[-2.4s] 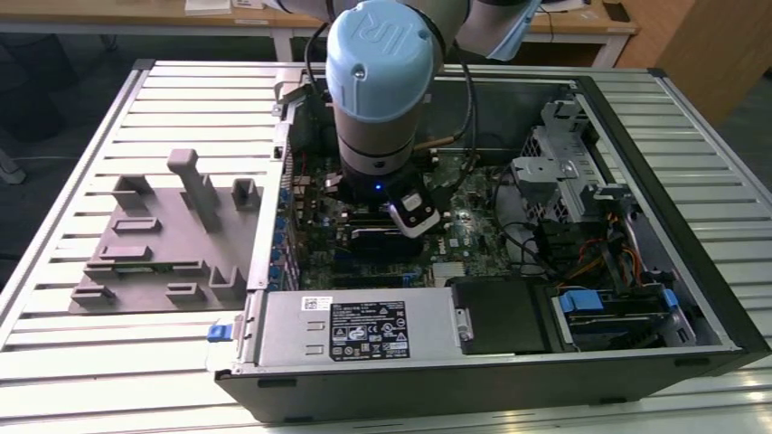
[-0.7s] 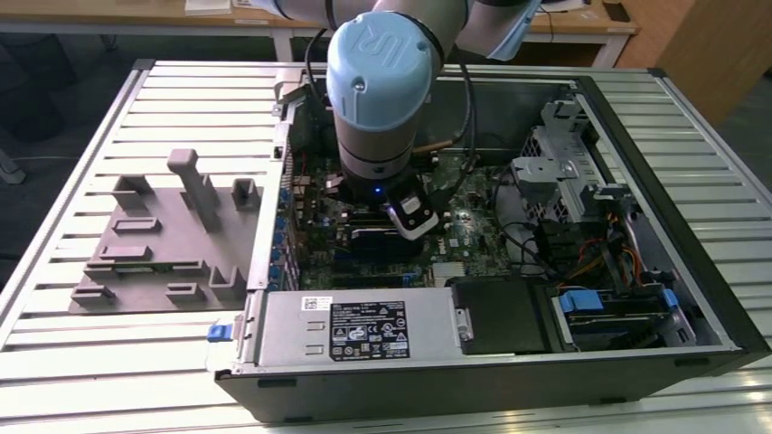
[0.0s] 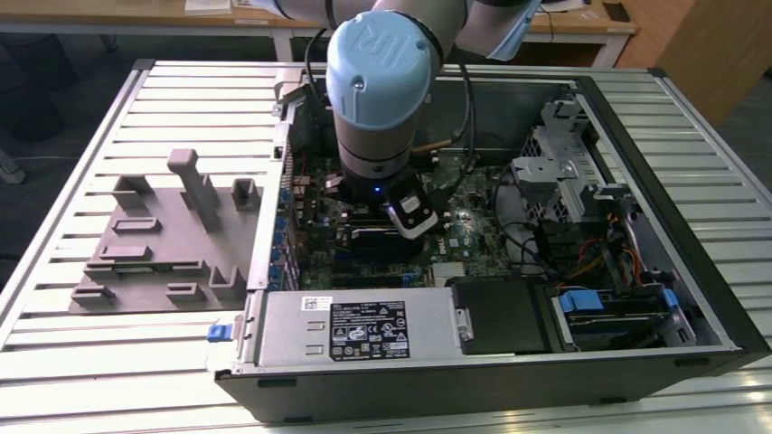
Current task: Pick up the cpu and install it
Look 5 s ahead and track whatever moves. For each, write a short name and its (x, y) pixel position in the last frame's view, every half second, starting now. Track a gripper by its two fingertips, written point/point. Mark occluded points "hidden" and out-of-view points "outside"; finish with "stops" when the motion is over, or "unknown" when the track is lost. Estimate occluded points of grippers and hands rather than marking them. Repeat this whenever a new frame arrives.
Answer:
gripper: (373, 205)/(373, 205) (374, 204)/(373, 204) (374, 199)/(373, 199) (374, 192)/(374, 192) (374, 189)/(374, 189) (378, 193)/(378, 193) (384, 196)/(384, 196) (388, 195)/(388, 195) (391, 193)/(391, 193) (395, 192)/(394, 192) (398, 190)/(398, 190)

